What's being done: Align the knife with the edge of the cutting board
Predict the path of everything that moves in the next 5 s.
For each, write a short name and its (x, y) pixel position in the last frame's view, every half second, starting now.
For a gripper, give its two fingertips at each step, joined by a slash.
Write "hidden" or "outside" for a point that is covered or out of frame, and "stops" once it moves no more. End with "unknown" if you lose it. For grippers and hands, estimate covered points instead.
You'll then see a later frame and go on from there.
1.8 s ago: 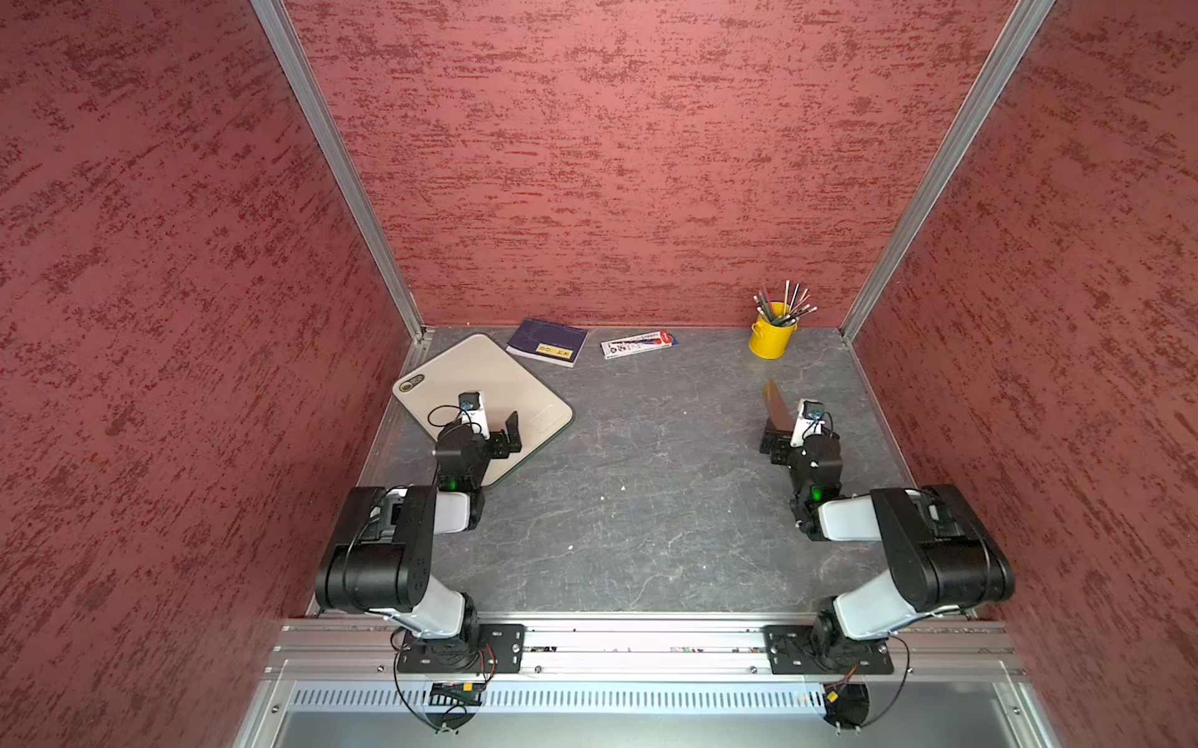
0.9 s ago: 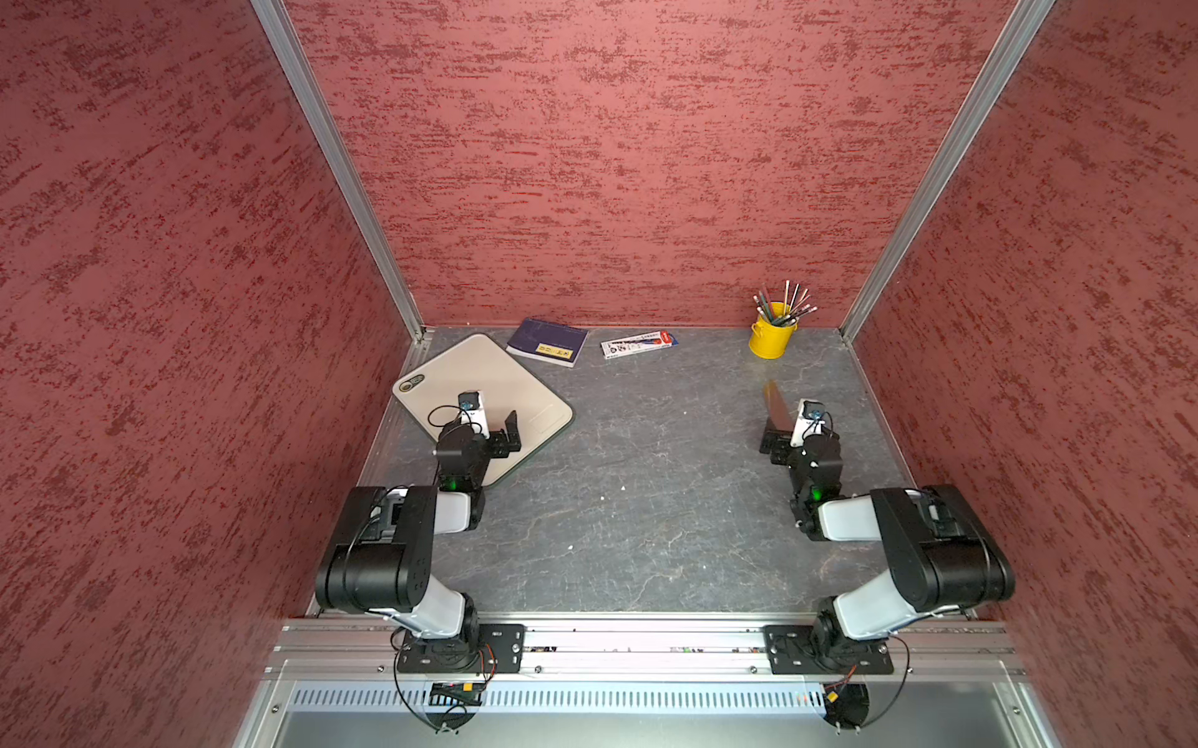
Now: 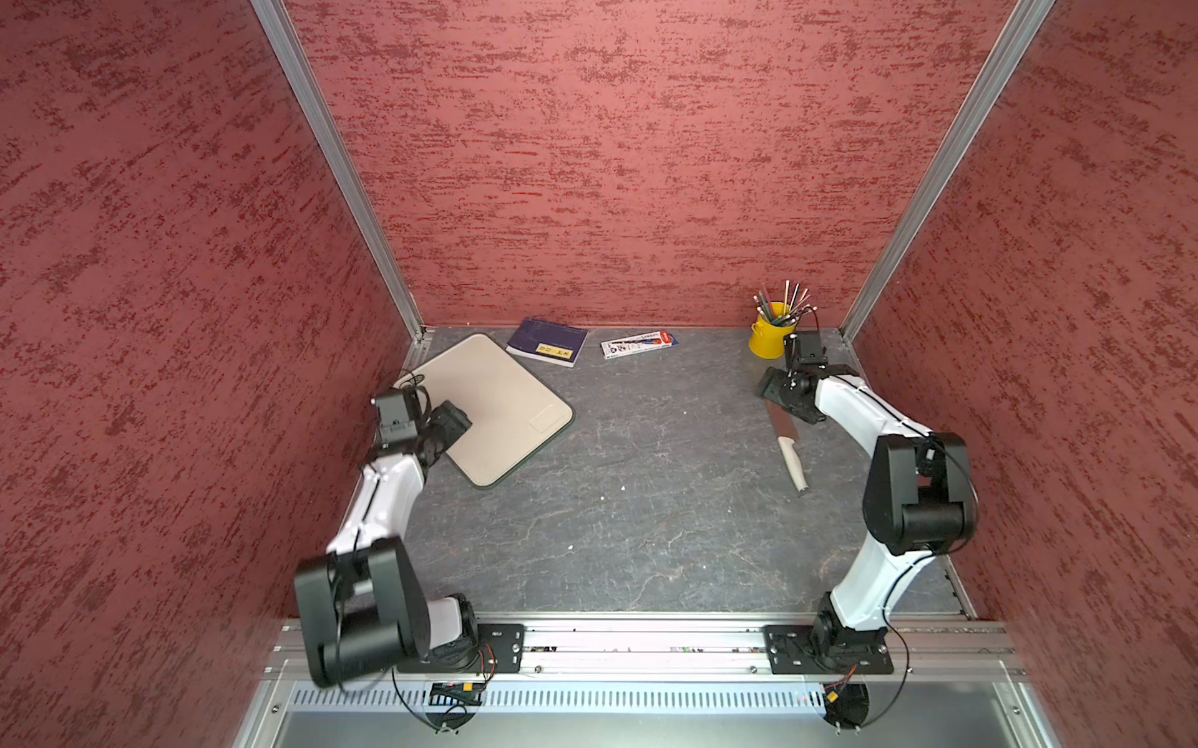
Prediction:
beige cutting board: (483, 406) (483, 406) (483, 406) (483, 406) (486, 409) (550, 426) (616, 443) (620, 445) (630, 434) (641, 405) (648, 389)
robot's left gripper: (437, 440)/(463, 414) (461, 436)/(478, 417) (493, 442)/(511, 423) (470, 424)/(488, 404) (526, 455)/(549, 440) (600, 449)/(625, 439) (648, 419)/(671, 407) (510, 446)/(530, 426) (533, 459)/(554, 440) (557, 437)/(577, 419) (565, 423)/(585, 404)
robot's right gripper: (767, 390)/(802, 408) (758, 406)/(794, 423) (756, 414)/(792, 431) (745, 413)/(777, 434) (741, 408)/(771, 431) (741, 407)/(771, 431) (744, 417)/(775, 440) (700, 449)/(733, 470) (684, 458)/(717, 479) (699, 396)/(727, 417) (702, 383)/(729, 402)

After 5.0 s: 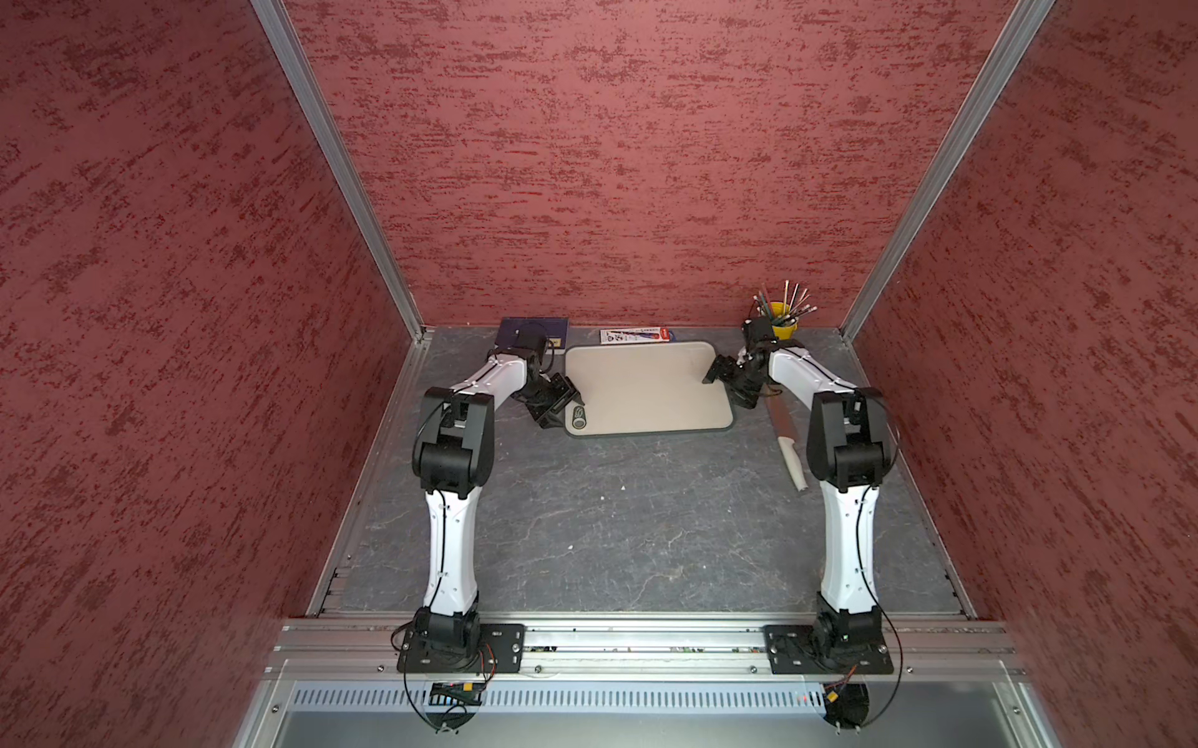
beige cutting board: (648, 389) (651, 385) (648, 391) (645, 396) (641, 401) stops
robot's left gripper: (565, 423)/(585, 404) (568, 414)/(588, 396) (562, 425)/(582, 408) (558, 436)/(578, 419) (552, 440)/(573, 423) stops
robot's right gripper: (702, 383)/(729, 402) (706, 388)/(733, 407) (699, 395)/(728, 412) (695, 402)/(724, 417) (692, 409)/(722, 424) (691, 412)/(723, 427) (689, 412)/(724, 428) (686, 409)/(720, 427) (689, 404)/(720, 426) (696, 403)/(727, 426) (702, 398)/(735, 418)

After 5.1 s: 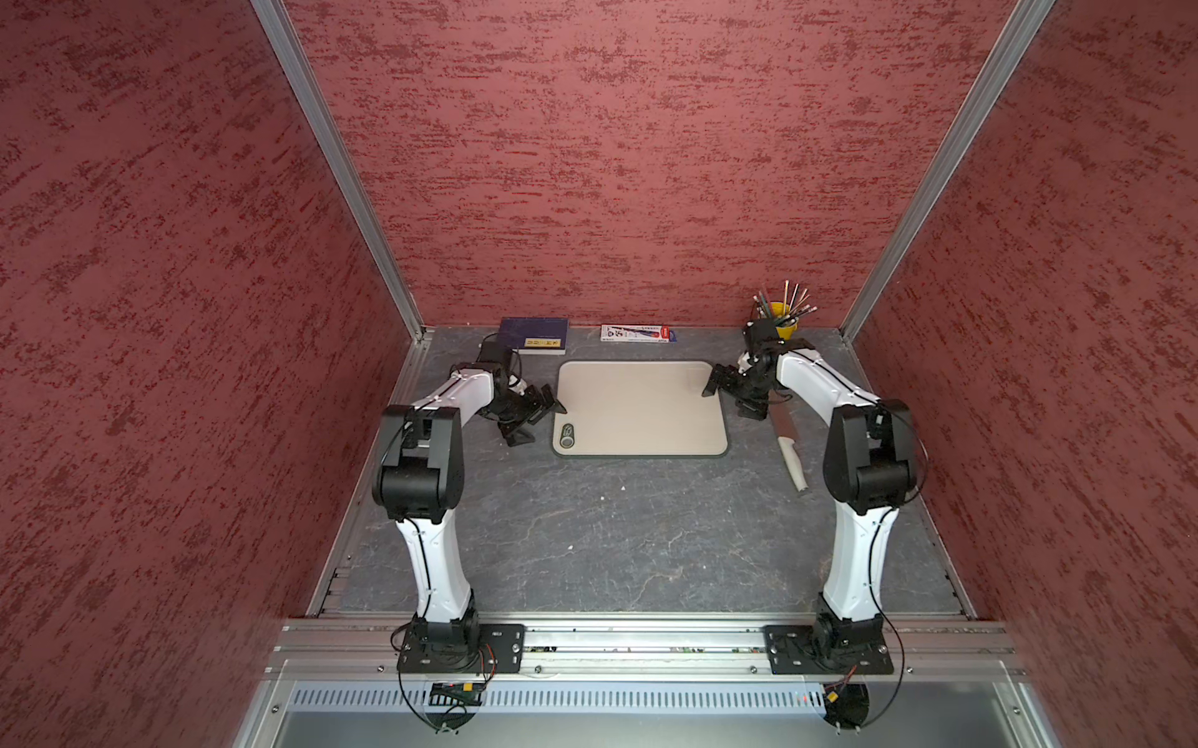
knife with white handle: (786, 436) (786, 436) (786, 436) (785, 436) (787, 434) (788, 426) (760, 410) (722, 426) (715, 442) stops
robot's left gripper: (534, 437)/(564, 411) (509, 466)/(541, 438) (513, 490)/(547, 462) (511, 484)/(545, 457) (512, 486)/(545, 460) (511, 490)/(545, 464) (502, 493)/(539, 471) stops
robot's right gripper: (706, 393)/(741, 412) (779, 411)/(817, 436) (773, 444)/(811, 461) (775, 456)/(804, 466) (776, 460)/(789, 464) (777, 455)/(791, 459) (754, 431)/(768, 435) (705, 455)/(719, 455) (714, 467)/(728, 466) stops

